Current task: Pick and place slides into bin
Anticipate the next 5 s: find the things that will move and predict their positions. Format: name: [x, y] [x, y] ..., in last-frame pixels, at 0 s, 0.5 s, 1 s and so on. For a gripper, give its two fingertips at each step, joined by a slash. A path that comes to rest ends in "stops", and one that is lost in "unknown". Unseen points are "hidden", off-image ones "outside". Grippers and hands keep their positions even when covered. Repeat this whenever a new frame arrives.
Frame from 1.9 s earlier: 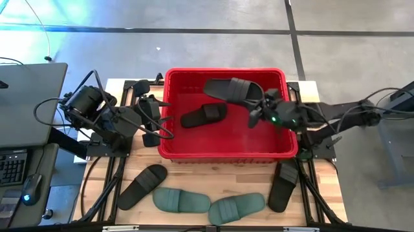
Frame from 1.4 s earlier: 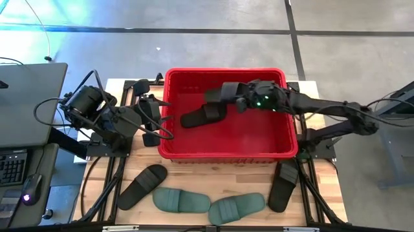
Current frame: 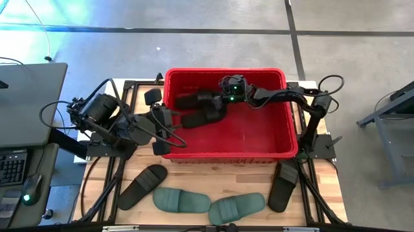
left gripper: [180, 113]/[181, 126] [180, 116]/[180, 129] [180, 119]/[179, 132] [174, 134]/[172, 146] [169, 160]/[165, 171] [160, 146]/[160, 157] [150, 135]/[151, 144] [143, 147]/[145, 156] [143, 166]/[142, 175] [145, 180]/[142, 188] [143, 185]/[141, 193]
right gripper: [208, 99]/[208, 102] [207, 96]/[208, 102] [211, 93]/[213, 100] [215, 97]/[217, 106] [214, 112]/[217, 117] [215, 122]/[217, 128] [213, 128]/[215, 134] [212, 128]/[214, 133] [212, 127]/[213, 132] stops

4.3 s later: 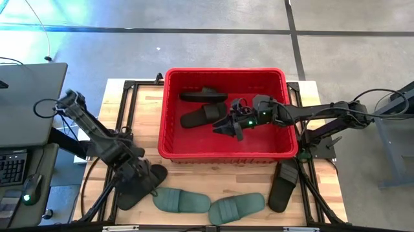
black slide sandal: [142, 187] [142, 187] [143, 186] [146, 183] [149, 180] [151, 179] [153, 179] [154, 180] [155, 182] [160, 180] [183, 149]
left gripper: [146, 179]/[142, 186] [144, 183]/[141, 192] [144, 183]/[143, 191] [148, 180]/[147, 186] [151, 177]/[151, 183] [154, 175]/[155, 180] [156, 174]/[157, 179] [157, 175]/[159, 179] [159, 176]/[160, 179] [165, 174]/[166, 176] [189, 142]/[190, 145]
right gripper: [212, 126]/[213, 131] [212, 125]/[213, 131] [212, 123]/[212, 129] [212, 122]/[212, 128] [212, 122]/[212, 128] [212, 122]/[212, 128] [212, 122]/[212, 128] [212, 122]/[212, 128] [212, 122]/[212, 128] [213, 121]/[214, 127] [218, 117]/[223, 125]

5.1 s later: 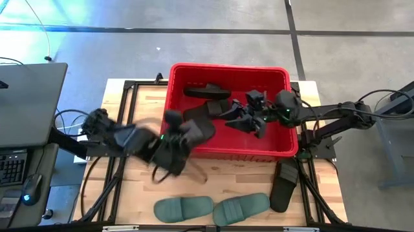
black slide sandal: [188, 142] [216, 125] [212, 131] [201, 131] [202, 132] [207, 133] stops
black slide sandal: [284, 184] [284, 184] [284, 184] [284, 184] [284, 184] [284, 184] [284, 184] [284, 184] [284, 184] [280, 189] [274, 196]
left gripper: [193, 136]/[195, 139] [221, 123]/[221, 126] [216, 128]/[217, 131] [206, 128]/[208, 131] [205, 125]/[209, 130] [207, 119]/[212, 122] [209, 118]/[213, 122] [213, 120]/[213, 127] [216, 122]/[213, 132] stops
right gripper: [219, 116]/[225, 124] [226, 121]/[232, 130] [247, 106]/[245, 113] [250, 110]/[248, 117] [251, 110]/[248, 117] [250, 111]/[248, 118] [256, 126]/[256, 132] [266, 148]/[269, 155] [276, 171]/[281, 178] [275, 179]/[280, 186] [271, 185]/[274, 190]

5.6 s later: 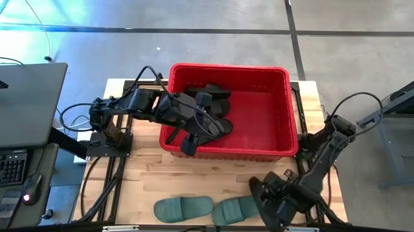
black slide sandal: [268, 204] [250, 177] [240, 125] [247, 101] [243, 109] [241, 111] [240, 110] stops
left gripper: [216, 124]/[212, 135] [215, 126]/[212, 137] [216, 128]/[212, 139] [219, 133]/[215, 146] [219, 133]/[215, 145] [218, 133]/[214, 145] [212, 138]/[208, 150] [197, 157]/[191, 170] [189, 166]/[182, 182] [187, 168]/[180, 187] [187, 168]/[181, 187]
right gripper: [266, 191]/[268, 194] [253, 169]/[255, 172] [242, 118]/[244, 121] [244, 97]/[245, 100] [240, 104]/[242, 107] [238, 105]/[241, 109] [235, 106]/[241, 111] [230, 113]/[238, 118] [226, 133]/[230, 140] [228, 169]/[229, 178] [239, 197]/[240, 205]

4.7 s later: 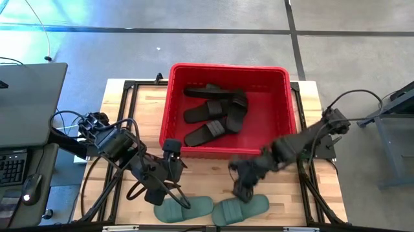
green slide sandal: [241, 209] [241, 209] [241, 209] [241, 209] [237, 208] [229, 201] [251, 122] [253, 89] [254, 93] [258, 101] [263, 105]
right gripper: [233, 184]/[234, 193] [242, 203]/[243, 210] [242, 207]/[243, 214] [237, 203]/[237, 210] [230, 205]/[230, 209] [229, 199]/[229, 202] [246, 126]/[245, 129] [249, 91]/[247, 93] [251, 91]/[249, 94] [255, 97]/[253, 100] [260, 100]/[257, 103]

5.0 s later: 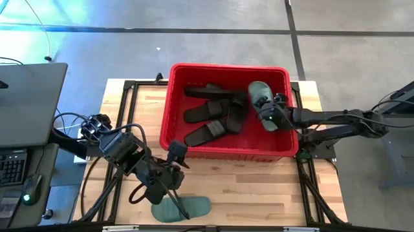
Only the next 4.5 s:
green slide sandal: [263, 106] [259, 118] stops
green slide sandal: [181, 209] [181, 209] [181, 209] [181, 209] [181, 209] [181, 209] [184, 207] [184, 207] [187, 207] [195, 206]
left gripper: [190, 168]/[179, 186] [190, 169]/[180, 186] [183, 171]/[176, 188] [172, 187]/[167, 201] [161, 204]/[157, 213] [163, 204]/[163, 218] [164, 202]/[166, 216] [165, 203]/[167, 216] [172, 203]/[174, 214] [182, 205]/[184, 212]
right gripper: [260, 101]/[257, 103] [258, 108]/[256, 115] [246, 108]/[248, 115] [243, 132]/[245, 138] [240, 156]/[242, 162] [229, 175]/[230, 182] [227, 175]/[228, 181] [225, 171]/[226, 177] stops

